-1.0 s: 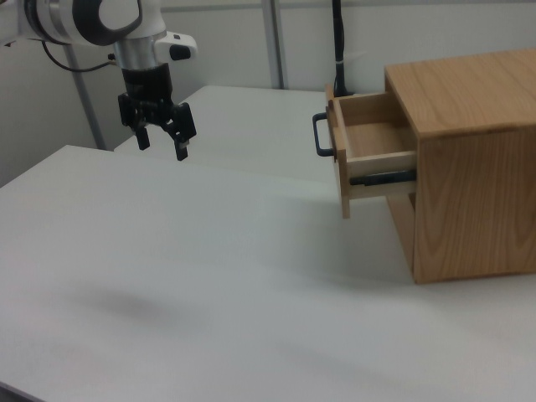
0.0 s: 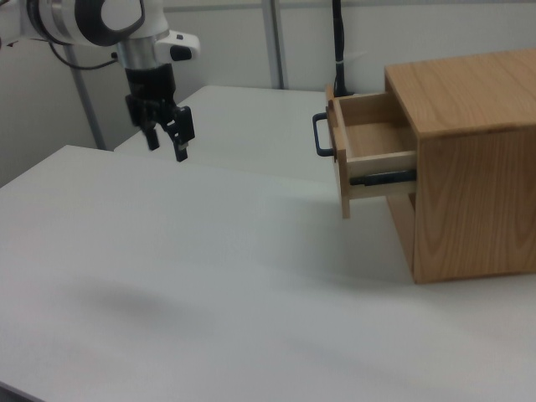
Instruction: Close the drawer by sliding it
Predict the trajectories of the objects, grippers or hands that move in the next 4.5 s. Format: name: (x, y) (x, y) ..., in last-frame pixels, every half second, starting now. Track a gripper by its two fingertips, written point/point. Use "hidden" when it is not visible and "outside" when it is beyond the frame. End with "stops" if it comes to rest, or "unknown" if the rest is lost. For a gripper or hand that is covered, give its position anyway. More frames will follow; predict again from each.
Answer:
wooden drawer with black handle: (375, 148) (375, 148) (375, 148) (388, 147) (417, 143) (439, 140) (445, 139) stops
gripper: (181, 160)/(155, 150) (205, 154)/(202, 146) (245, 145)/(244, 142) (300, 148)/(299, 145) (349, 152)/(348, 147) (390, 158)/(389, 153) (388, 151)/(387, 146) (279, 143)/(275, 138) (203, 150)/(184, 143) unknown

